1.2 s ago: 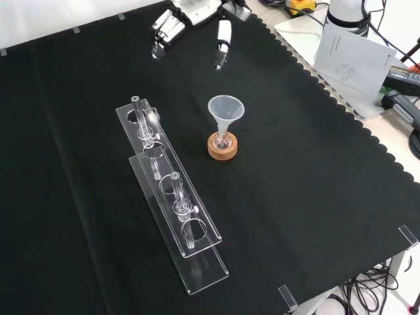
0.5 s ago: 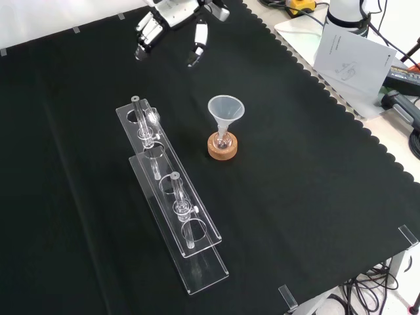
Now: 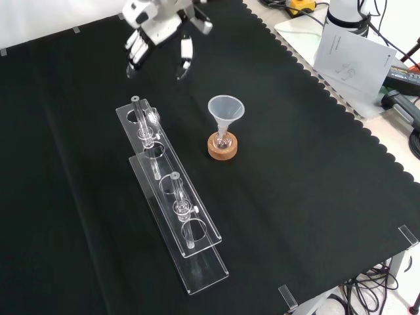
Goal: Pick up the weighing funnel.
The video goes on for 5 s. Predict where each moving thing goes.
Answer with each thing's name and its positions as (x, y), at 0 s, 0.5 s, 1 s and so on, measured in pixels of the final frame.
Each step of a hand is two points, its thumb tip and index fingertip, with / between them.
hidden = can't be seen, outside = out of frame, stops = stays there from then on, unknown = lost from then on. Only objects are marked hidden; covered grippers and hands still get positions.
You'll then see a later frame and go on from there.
white five-fingered robot hand: (179, 78)/(131, 76) (175, 100)/(132, 101) (173, 110)/(133, 110) (173, 112)/(134, 113) (171, 115)/(134, 116) (168, 117)/(133, 118) (167, 118)/(133, 119) (164, 120)/(133, 121) stops

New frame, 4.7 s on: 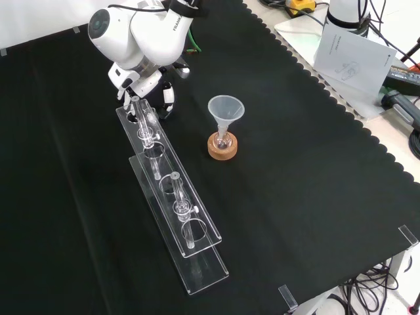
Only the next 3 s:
small glass weighing funnel: (153, 119) (153, 119) (154, 120) (157, 118) (158, 112) (155, 97) (153, 88)
white five-fingered robot hand: (162, 118)/(134, 121) (163, 119)/(135, 121) (163, 121)/(136, 122) (166, 120)/(141, 119) (167, 113)/(143, 111) (166, 98)/(141, 95) (165, 89)/(139, 85)

